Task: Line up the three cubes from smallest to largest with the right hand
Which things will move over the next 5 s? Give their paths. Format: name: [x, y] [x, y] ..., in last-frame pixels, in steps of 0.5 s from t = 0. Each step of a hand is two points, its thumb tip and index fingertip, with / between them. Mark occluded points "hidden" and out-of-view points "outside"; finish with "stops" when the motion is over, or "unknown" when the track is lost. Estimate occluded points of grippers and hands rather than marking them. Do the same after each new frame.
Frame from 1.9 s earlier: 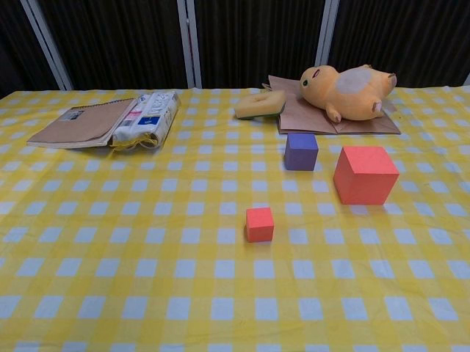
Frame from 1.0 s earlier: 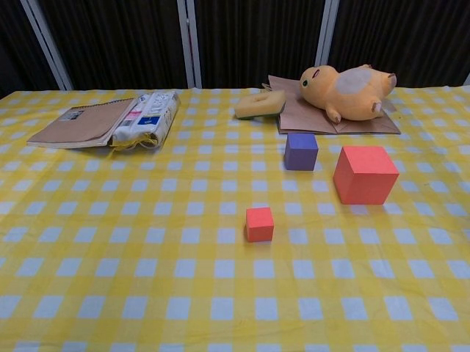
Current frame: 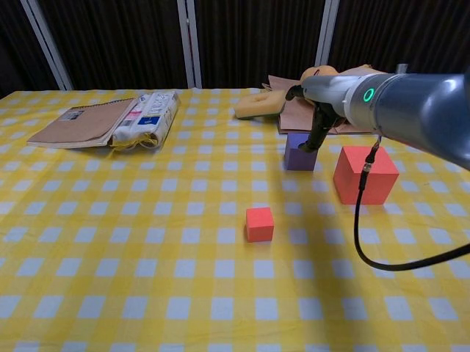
purple cube: [301, 152] [301, 152] [301, 152] [300, 152] [292, 152] [293, 156] [302, 165] [312, 173] [316, 178] [313, 181] [310, 182]
five-fingered robot hand: [300, 147]/[287, 98] [296, 152]/[289, 107] [297, 161]/[293, 127] [297, 159]/[293, 133] [289, 157]/[286, 132] [290, 161]/[286, 136] [298, 170]/[294, 145] [308, 177]/[304, 153] [313, 182]/[309, 158] [311, 184]/[303, 154] [303, 181]/[291, 140]

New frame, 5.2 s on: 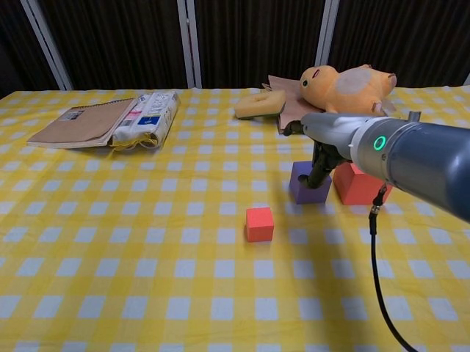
small red cube: [259, 224] [259, 224] [259, 224] [261, 232] [260, 221] [267, 191] [267, 184] stops
five-fingered robot hand: [300, 178]/[286, 133] [269, 226]/[253, 191] [266, 235]/[253, 201] [266, 243]/[258, 216] [264, 231]/[258, 206] [270, 199]/[267, 176] [269, 191]/[267, 169] [271, 192]/[268, 171] [264, 196]/[257, 166] [253, 207]/[243, 167] [249, 226]/[239, 183]

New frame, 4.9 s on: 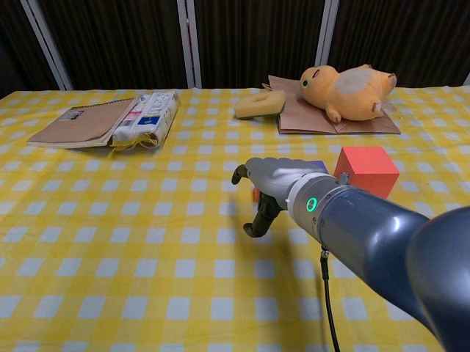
purple cube: [310, 182] [310, 182] hidden hidden hidden hidden hidden hidden [344, 182] stops
small red cube: [267, 187] [272, 186] [285, 184] [298, 182] [304, 182] [303, 182] [309, 182] [311, 184] [311, 184] [314, 184] [317, 184]
large red cube: [365, 175] [365, 175] [366, 175] [371, 175] [375, 175] [376, 175] [379, 175] [381, 175] stops
five-fingered robot hand: [245, 226]/[234, 183] [264, 228]/[256, 186] [280, 223]/[271, 182] [294, 219]/[286, 178] [300, 218]/[291, 177] [297, 220]/[287, 179] [306, 220]/[297, 179] [306, 225]/[296, 182] [304, 231]/[295, 187] [308, 232]/[300, 186] [297, 228]/[288, 180]

